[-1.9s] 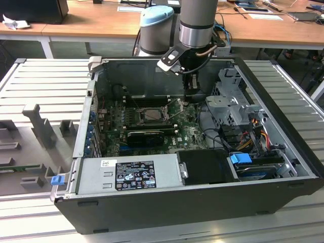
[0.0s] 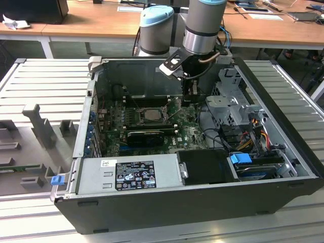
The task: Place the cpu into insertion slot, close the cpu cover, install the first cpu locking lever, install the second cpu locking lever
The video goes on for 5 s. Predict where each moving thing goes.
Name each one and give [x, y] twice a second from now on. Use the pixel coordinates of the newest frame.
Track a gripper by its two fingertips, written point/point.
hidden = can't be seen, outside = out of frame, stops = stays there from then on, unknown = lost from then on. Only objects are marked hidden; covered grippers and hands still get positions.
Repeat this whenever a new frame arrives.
metal CPU socket cover: [174, 108] [173, 108] [173, 108] [172, 108] [172, 107] [171, 107] [170, 107] [169, 106] [169, 106] stops
gripper: [185, 107]/[185, 107] [184, 107]/[184, 107] [183, 107]/[183, 107] [183, 107]/[183, 107] [182, 107]/[182, 107] [181, 107]/[181, 107] [180, 107]/[180, 107] [179, 107]/[179, 107] [178, 107]/[178, 107] [177, 107]/[177, 107] [175, 107]/[175, 107]

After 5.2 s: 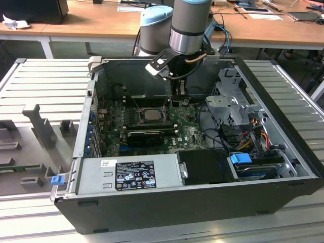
metal CPU socket cover: [166, 105] [165, 105] [164, 105] [164, 105] [162, 106] [157, 110] [153, 114] stops
gripper: [174, 107]/[174, 107] [174, 107]/[174, 107] [173, 107]/[173, 107] [171, 107]/[171, 107] [169, 107]/[169, 107] [166, 107]/[166, 107] [160, 110]/[160, 110] [156, 111]/[156, 111] [153, 111]/[153, 111] stops

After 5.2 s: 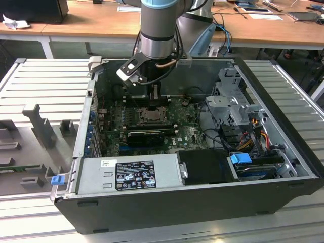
gripper: [152, 111]/[152, 111] [152, 110]/[152, 110] [152, 108]/[152, 108] [152, 106]/[152, 106] [152, 104]/[152, 104] stops

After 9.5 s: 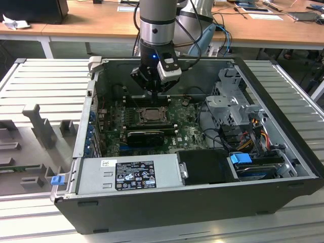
gripper: [155, 102]/[155, 102] [155, 102]/[155, 102] [155, 102]/[155, 102] [155, 102]/[155, 102] [155, 102]/[155, 102] [153, 102]/[153, 102] [150, 103]/[150, 103] [148, 103]/[148, 103] [146, 103]/[146, 103] [144, 103]/[144, 103] [141, 103]/[141, 103]

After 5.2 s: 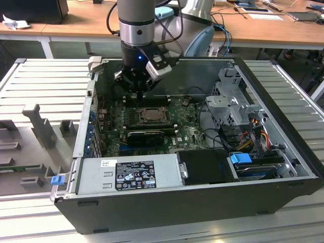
gripper: [140, 103]/[140, 103] [135, 103]/[135, 103] [131, 102]/[130, 102] [128, 102]/[127, 102] [126, 102]/[126, 102] [123, 102]/[123, 102] [122, 102]/[122, 102] [123, 102]/[123, 102] [124, 101]/[124, 101] stops

